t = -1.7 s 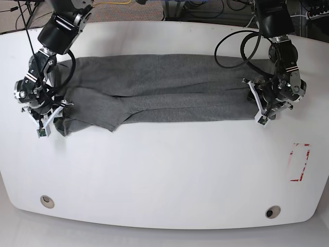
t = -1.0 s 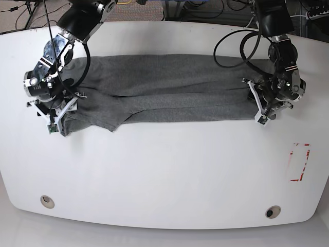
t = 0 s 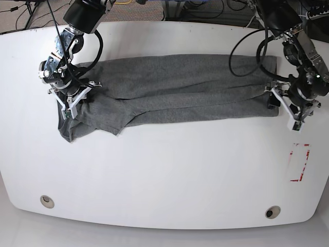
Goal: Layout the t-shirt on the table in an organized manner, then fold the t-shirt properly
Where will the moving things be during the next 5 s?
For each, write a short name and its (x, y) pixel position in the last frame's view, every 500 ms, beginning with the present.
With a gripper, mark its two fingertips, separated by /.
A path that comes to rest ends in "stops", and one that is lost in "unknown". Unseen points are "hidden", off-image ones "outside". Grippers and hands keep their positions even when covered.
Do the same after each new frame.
grey t-shirt: (162, 91) (162, 91) (162, 91) (162, 91) (163, 90) (150, 93) (144, 93) (140, 93) (135, 93) stops
robot's left gripper: (285, 114)/(268, 109) (288, 95)/(273, 93) (282, 91)/(268, 89) (268, 96)/(255, 94) (259, 92)/(257, 92) (227, 103)/(225, 102) (186, 102)/(184, 100) (181, 102)/(179, 100) (160, 101)/(150, 87) (197, 118)/(186, 105) (206, 110)/(195, 99)

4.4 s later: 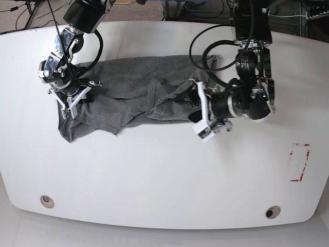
robot's left gripper: (185, 117)/(174, 103) (205, 113)/(193, 101) (185, 101)/(176, 90) (159, 80)/(156, 72) (153, 85)/(149, 69) (190, 107)/(184, 99) (200, 88)/(198, 85) (203, 87)/(201, 84) (206, 91)/(204, 88) (207, 93)/(205, 91) (207, 94)/(205, 92)
robot's right gripper: (87, 99)/(83, 100) (87, 100)/(83, 100) (87, 100)/(84, 100) (87, 100)/(84, 100) (87, 100)/(84, 100) (87, 100)/(84, 100) (87, 100)/(84, 101) (86, 108)/(65, 110) (70, 111)/(46, 107) (60, 110)/(44, 102) (68, 105)/(52, 97)

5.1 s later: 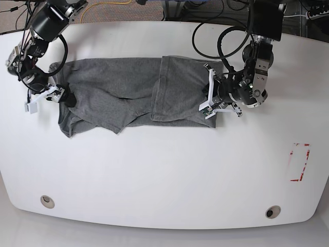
grey t-shirt: (137, 94) (131, 95) (125, 97) (119, 98) (120, 99) (121, 99) (123, 100) (127, 98) stops
robot's left gripper: (207, 94)/(205, 92) (208, 95)/(206, 92) (205, 94)/(203, 91) (177, 98)/(175, 95) (152, 96)/(150, 94) (151, 97)/(149, 94) (151, 97)/(149, 94) (151, 97)/(149, 94) (159, 107)/(152, 95) (180, 128)/(169, 114) (257, 138)/(242, 128)
robot's right gripper: (74, 106)/(58, 99) (89, 106)/(79, 103) (80, 103)/(78, 103) (73, 112)/(71, 112) (99, 120)/(97, 120) (117, 118)/(115, 119) (123, 110)/(116, 113) (138, 102)/(112, 113) (130, 102)/(104, 113) (119, 105)/(94, 115) (124, 91)/(100, 100)

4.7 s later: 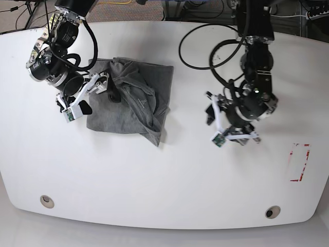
grey t-shirt: (129, 98) (129, 98) (129, 98) (130, 98) (130, 98) (130, 98) (130, 98) (132, 97) (135, 96) (144, 102) (144, 102)
robot's left gripper: (221, 137)/(208, 125) (276, 138)/(261, 129) (281, 135)/(266, 126) (284, 133)/(269, 124) (267, 143)/(252, 133) (204, 145)/(190, 132) (159, 111)/(148, 95) (155, 86)/(148, 70) (171, 96)/(165, 81) (187, 118)/(181, 103) (179, 131)/(171, 114)
robot's right gripper: (118, 102)/(92, 112) (131, 86)/(108, 94) (165, 78)/(144, 90) (179, 76)/(158, 91) (152, 91)/(131, 104) (116, 115)/(114, 116) (104, 132)/(103, 133) (103, 122)/(102, 123) (82, 108)/(81, 108) (93, 95)/(91, 96) (89, 119)/(87, 119)

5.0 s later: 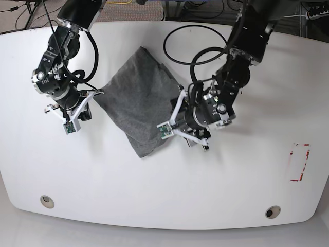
grey t-shirt: (144, 102) (148, 100) (152, 99) (160, 98) (170, 99) (172, 100) (172, 100) (204, 100) (237, 101) (268, 99) (295, 92)
robot's left gripper: (179, 131)/(171, 114) (162, 97)/(155, 81) (170, 88)/(163, 73) (191, 96)/(184, 81) (207, 113)/(201, 97) (175, 128)/(167, 110) (167, 119)/(154, 107) (174, 106)/(161, 97) (220, 107)/(209, 95) (274, 105)/(262, 96) (304, 97)/(292, 89)
robot's right gripper: (89, 119)/(87, 119) (100, 112)/(99, 112) (103, 96)/(102, 96) (114, 79)/(112, 79) (115, 77)/(114, 78) (107, 80)/(105, 81) (97, 82)/(96, 83) (98, 84)/(96, 84) (93, 83)/(91, 84) stops

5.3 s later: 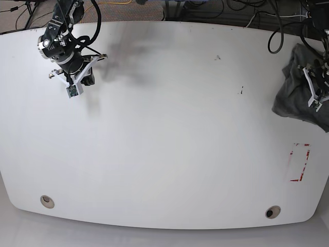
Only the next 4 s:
robot's left gripper: (317, 93)/(305, 86) (323, 126)/(310, 117) (278, 133)/(262, 127) (254, 96)/(237, 90) (246, 32)/(229, 25) outside outside outside outside
robot's right gripper: (92, 84)/(90, 84) (96, 86)/(94, 87) (92, 97)/(90, 97) (87, 83)/(85, 83) (91, 37)/(89, 38) outside outside outside outside

